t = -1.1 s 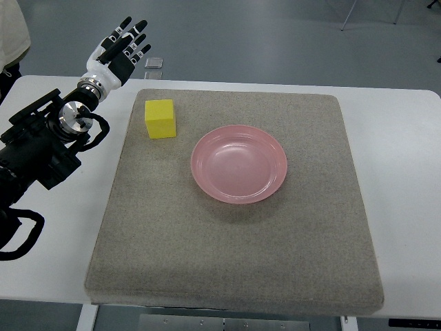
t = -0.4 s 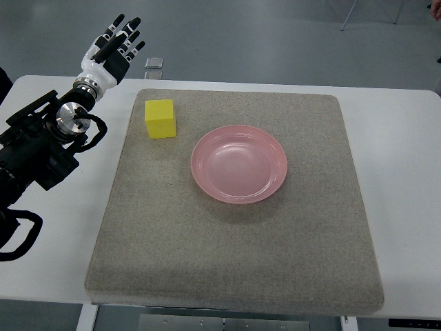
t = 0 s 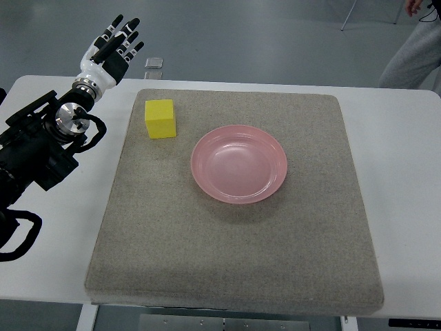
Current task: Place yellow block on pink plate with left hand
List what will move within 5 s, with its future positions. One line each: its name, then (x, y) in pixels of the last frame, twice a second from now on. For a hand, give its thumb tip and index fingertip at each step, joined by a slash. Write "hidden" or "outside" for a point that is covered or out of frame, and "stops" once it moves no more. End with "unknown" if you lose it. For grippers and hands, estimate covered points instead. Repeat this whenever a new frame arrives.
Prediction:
white and black robot hand: (138, 20)/(121, 16) (137, 20)/(121, 16) (134, 20)/(117, 16) (149, 28)/(131, 11) (163, 68)/(153, 27) (150, 99)/(164, 51) (150, 119)/(171, 74) (151, 131)/(178, 90) (160, 130)/(183, 99) (156, 131)/(176, 107) (160, 121)/(174, 102)

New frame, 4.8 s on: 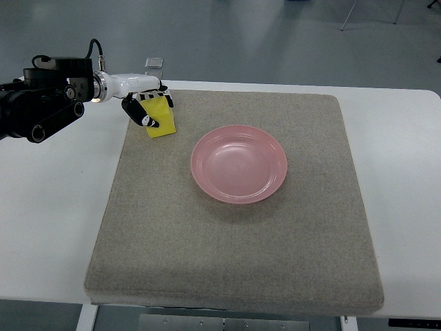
yellow block: (158, 117) (163, 106) (199, 116) (231, 132) (249, 150) (239, 155) stops
white and black robot hand: (158, 126)/(172, 106) (163, 115)/(176, 95) (197, 126)/(214, 106) (227, 142)/(247, 123) (244, 160)/(266, 143) (234, 165)/(256, 150) (233, 166)/(258, 151) (225, 149)/(254, 128) (199, 117)/(223, 88) (174, 83)/(182, 48) (168, 53)/(155, 20)

